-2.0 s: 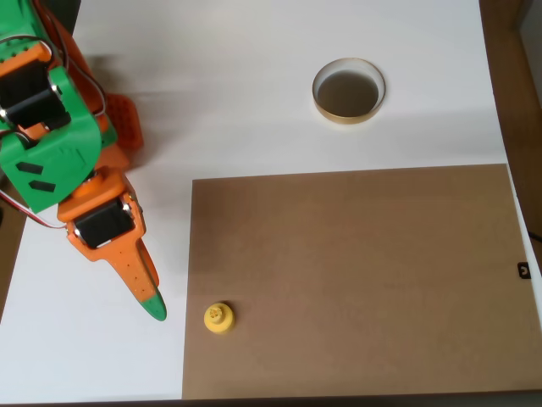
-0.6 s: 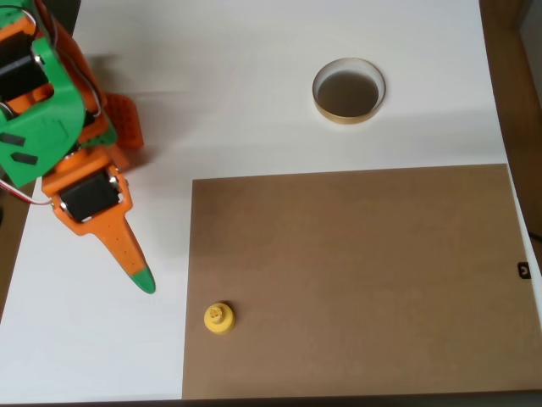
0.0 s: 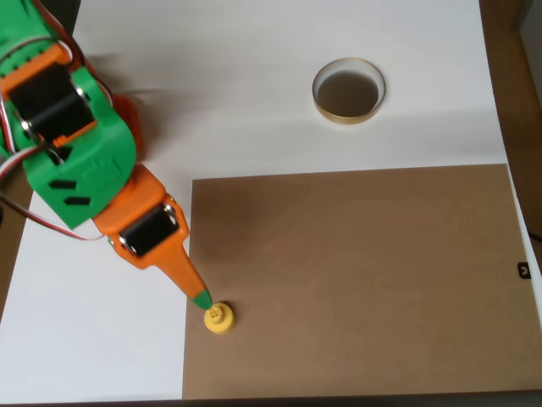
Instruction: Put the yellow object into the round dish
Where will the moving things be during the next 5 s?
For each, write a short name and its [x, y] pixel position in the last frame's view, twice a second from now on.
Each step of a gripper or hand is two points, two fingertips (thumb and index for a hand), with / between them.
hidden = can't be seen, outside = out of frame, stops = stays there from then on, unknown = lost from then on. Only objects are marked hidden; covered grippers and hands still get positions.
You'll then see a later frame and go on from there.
small yellow peg: [219, 318] [219, 318] [219, 318] [221, 319] [223, 320] [225, 316] [222, 288] [205, 239] [215, 206] [267, 155] [303, 121]
gripper: [187, 279]/[205, 302] [202, 279]/[226, 307] [207, 283]/[232, 312] [206, 304]/[230, 333] [210, 317]/[223, 335] [212, 316]/[223, 330] [213, 295]/[224, 307] [191, 246]/[198, 252] [211, 218]/[221, 221] [269, 162]/[285, 161] [297, 134]/[314, 131]

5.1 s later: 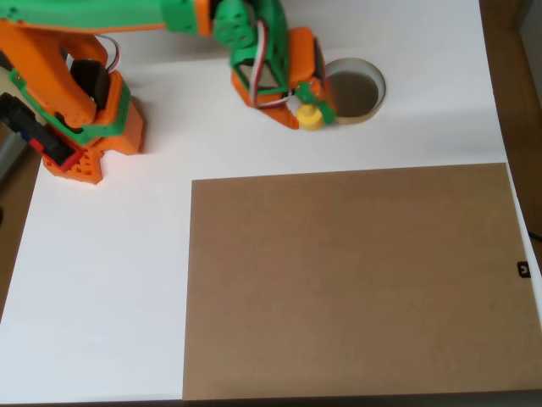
small yellow peg: [309, 115] [331, 100] [344, 78] [349, 71] [357, 75] hidden hidden [356, 75] stops
gripper: [302, 128]/[319, 125] [324, 114]/[340, 109] [339, 88]/[354, 82] [341, 84]/[356, 78] [344, 90]/[372, 80] [341, 177]/[374, 177] [216, 319]/[235, 341] [140, 335]/[143, 361] [120, 311]/[119, 333] [100, 301]/[95, 318] [107, 290]/[104, 305]

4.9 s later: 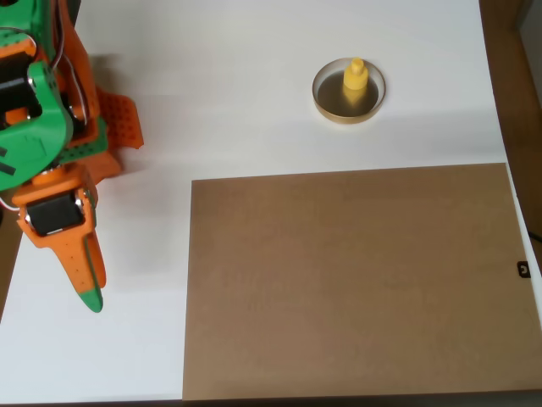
small yellow peg: [356, 75] [356, 75] [356, 75] [356, 75] [356, 75] [356, 75] [356, 75] [356, 75] [356, 75] [349, 111] [342, 147]
gripper: [103, 293]/[100, 309] [106, 286]/[103, 302] [110, 285]/[108, 301] [101, 290]/[97, 303] [93, 292]/[90, 305] [101, 290]/[101, 301] [99, 291]/[98, 301] [100, 290]/[98, 301] [100, 289]/[99, 294] stops

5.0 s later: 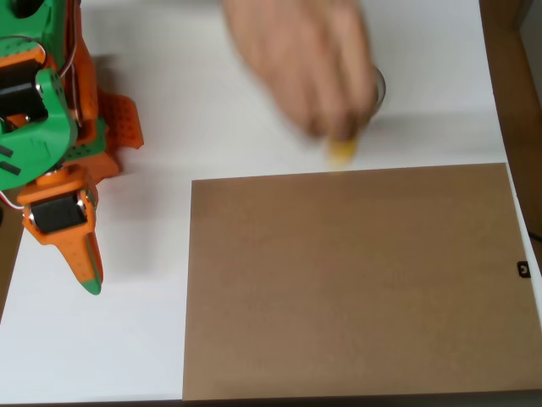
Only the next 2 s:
small yellow peg: [342, 147] hidden [220, 319] stops
human hand: [349, 125]/[357, 134] [237, 312]/[243, 337] outside outside outside

